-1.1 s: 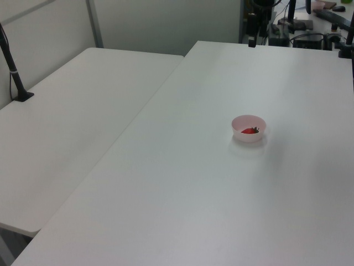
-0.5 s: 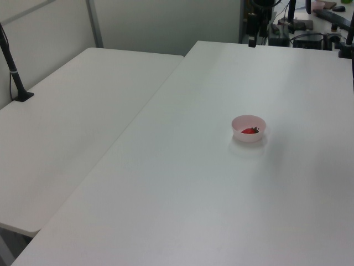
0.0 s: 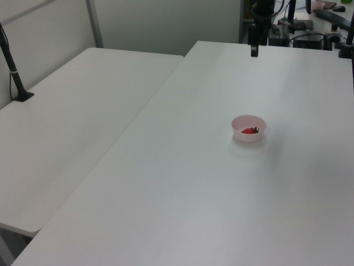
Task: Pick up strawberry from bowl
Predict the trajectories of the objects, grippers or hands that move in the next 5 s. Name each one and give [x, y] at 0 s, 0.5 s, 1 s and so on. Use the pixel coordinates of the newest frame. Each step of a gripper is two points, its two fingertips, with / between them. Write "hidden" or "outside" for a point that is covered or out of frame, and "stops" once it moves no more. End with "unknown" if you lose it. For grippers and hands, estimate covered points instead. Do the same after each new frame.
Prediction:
red strawberry: [249, 132] [249, 132] [249, 132] [249, 132] [249, 132] [249, 128] [249, 115] [250, 91] [255, 80] [263, 93] [265, 93]
gripper: [263, 47]/[255, 57] [260, 78]/[256, 88] [254, 105]/[251, 115] [251, 120]/[249, 131] [250, 125]/[248, 136] [248, 129]/[247, 134] [249, 116]/[247, 121] [252, 91]/[250, 96] [256, 78]/[253, 84] [256, 62]/[251, 74] [259, 38]/[251, 50]

